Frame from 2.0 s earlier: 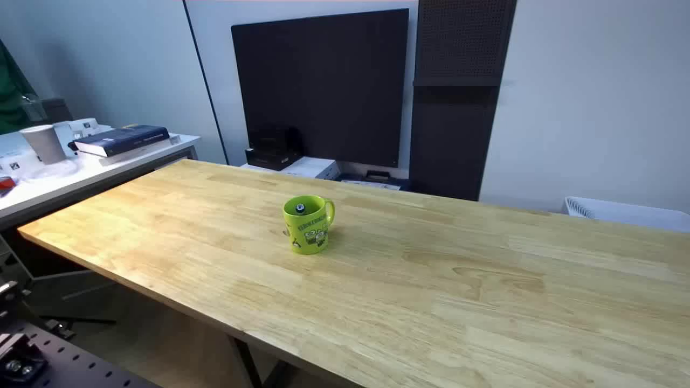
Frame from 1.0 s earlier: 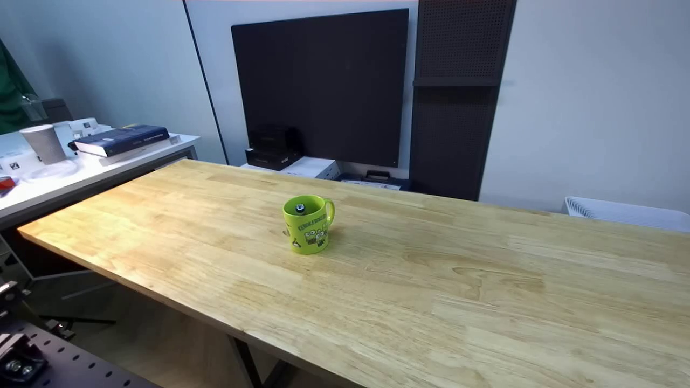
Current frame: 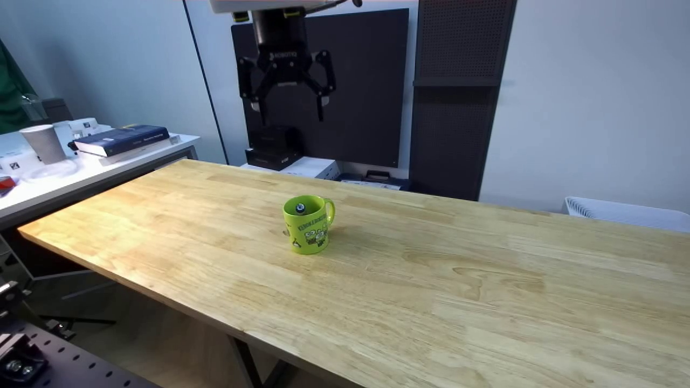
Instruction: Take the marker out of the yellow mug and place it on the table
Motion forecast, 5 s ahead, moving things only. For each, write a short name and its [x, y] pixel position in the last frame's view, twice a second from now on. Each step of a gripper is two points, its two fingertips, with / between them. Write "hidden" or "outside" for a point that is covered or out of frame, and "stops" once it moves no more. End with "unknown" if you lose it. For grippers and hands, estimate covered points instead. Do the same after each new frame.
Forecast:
gripper: [321, 121]/[270, 125] [326, 136]/[275, 145] [323, 136]/[279, 150] [295, 184]/[248, 188] [309, 196]/[262, 201] [313, 220]/[277, 222] [309, 216]/[298, 217] [312, 208]/[294, 210] [326, 196]/[287, 200] [340, 184]/[295, 189] [332, 194]/[287, 198]

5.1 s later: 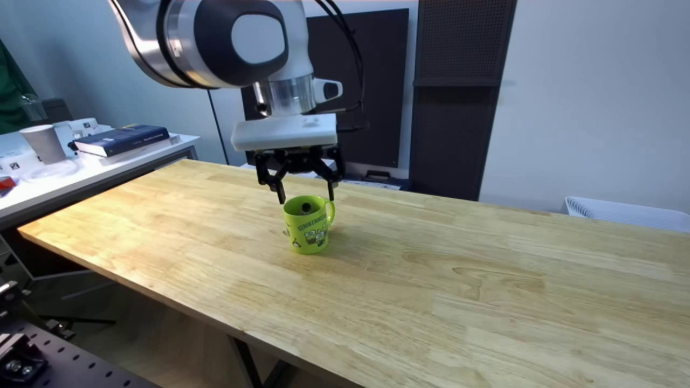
grey marker with black cap: [308, 224] [308, 224] [307, 223] [313, 194] [340, 151] [368, 126] [369, 157] [354, 185] [365, 179] [382, 187] [364, 210]
gripper: [331, 198]/[286, 201] [317, 213]/[294, 214] [310, 214]/[300, 215] [315, 191]/[305, 192] [339, 128]/[328, 131] [379, 93]/[365, 97] [378, 141]/[365, 144] [351, 175]/[340, 177] [369, 164]/[358, 167] [383, 173]/[372, 177] [363, 195]/[352, 198]

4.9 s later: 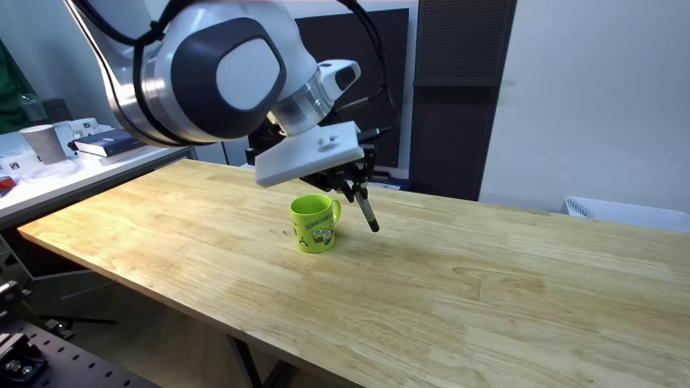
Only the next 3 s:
grey marker with black cap: [365, 208] [355, 221] [353, 229] [349, 243] [345, 258] [346, 266] [346, 271]
gripper: [365, 194]/[355, 197] [355, 207]/[345, 209] [352, 216]/[342, 219] [351, 242]/[340, 245] [351, 274]/[339, 276] [352, 277]/[336, 279] [366, 267]/[325, 274]

